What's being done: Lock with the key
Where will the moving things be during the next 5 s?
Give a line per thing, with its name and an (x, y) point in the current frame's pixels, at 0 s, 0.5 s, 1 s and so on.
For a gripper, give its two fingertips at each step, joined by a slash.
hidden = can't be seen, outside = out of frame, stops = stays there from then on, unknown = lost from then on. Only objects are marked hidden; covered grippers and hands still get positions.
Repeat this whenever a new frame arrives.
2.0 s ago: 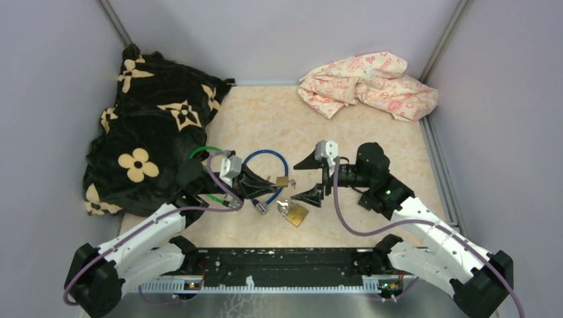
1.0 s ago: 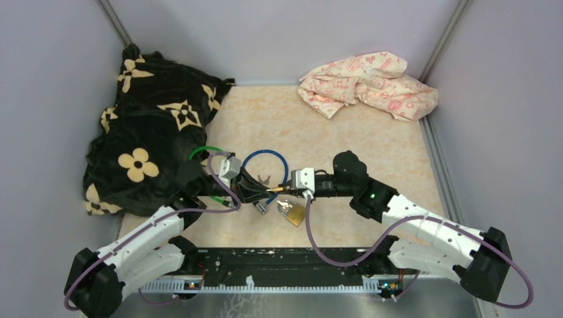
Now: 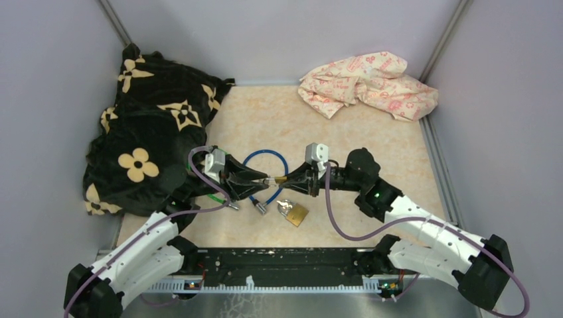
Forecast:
small brass padlock: (278, 180) (276, 177) (275, 171) (274, 179) (269, 180) (269, 180) (266, 174) (296, 177) (314, 189) stops
small silver keys: hidden hidden hidden (286, 183) (280, 183) (282, 185) (296, 190) (317, 187) (327, 200) stops
robot's left gripper: (267, 176)/(268, 184) (270, 180)/(270, 180) (271, 169)/(271, 169) (265, 173)/(265, 173) (263, 177)/(263, 177) (264, 178)/(264, 178) (258, 169)/(258, 169) (296, 174)/(296, 174) (307, 176)/(319, 186) (272, 160)/(288, 172) (241, 163)/(258, 172)
robot's right gripper: (280, 181)/(280, 179) (276, 179)/(277, 178) (272, 172)/(272, 170) (285, 189)/(290, 160) (281, 187)/(283, 176) (275, 184)/(275, 183) (295, 184)/(295, 184) (322, 180)/(322, 180) (328, 195)/(338, 195) (348, 183)/(374, 190) (358, 196)/(376, 205)

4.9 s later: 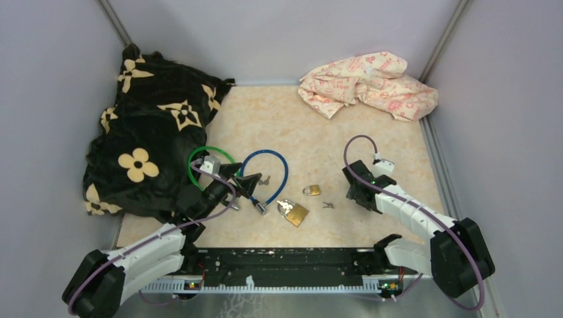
black padlock: (365, 199) (359, 188) (339, 186) (325, 193) (321, 187) (305, 159) (293, 167) (294, 170) (294, 166) (295, 156) (298, 154)
black-headed key: hidden hidden hidden hidden hidden (319, 158) (310, 165) hidden hidden hidden hidden
robot's left gripper: (242, 163)/(260, 172) (240, 163)/(258, 171) (270, 178)/(275, 201) (314, 189)/(311, 205) (316, 191)/(316, 191) (297, 157)/(297, 157) (281, 170)/(281, 170) (281, 172)/(281, 172) (284, 170)/(284, 170) (288, 159)/(288, 159) (294, 157)/(294, 157)
robot's right gripper: (358, 196)/(377, 205) (361, 196)/(374, 203) (341, 195)/(354, 197) (325, 199)/(336, 201) (325, 199)/(336, 200) (313, 176)/(329, 166) (300, 176)/(303, 156) (293, 173)/(293, 167) (291, 170)/(291, 163) (290, 159)/(290, 151) (288, 160)/(288, 152)

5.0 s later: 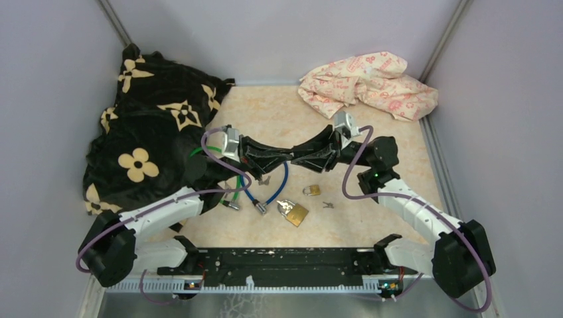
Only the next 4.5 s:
black padlock: (298, 154) (299, 143) (300, 145) (293, 166) (285, 177) (272, 169) (275, 166) (320, 172) (338, 179) (337, 180)
black-headed key: hidden hidden hidden (305, 173) (300, 175) (314, 158) (342, 156) hidden (363, 189) (363, 189)
robot's left gripper: (295, 156)/(295, 156) (298, 147)/(298, 147) (302, 147)/(302, 147) (292, 165)/(292, 165) (276, 181)/(276, 181) (272, 177)/(272, 177) (270, 171)/(270, 171) (323, 170)/(323, 170) (329, 165)/(341, 180) (249, 127)/(272, 139)
robot's right gripper: (289, 160)/(288, 152) (289, 151)/(289, 142) (292, 149)/(292, 140) (292, 181)/(292, 154) (298, 177)/(300, 166) (302, 169)/(302, 169) (345, 167)/(345, 167) (356, 185)/(360, 188) (361, 176)/(382, 190) (368, 162)/(389, 177)

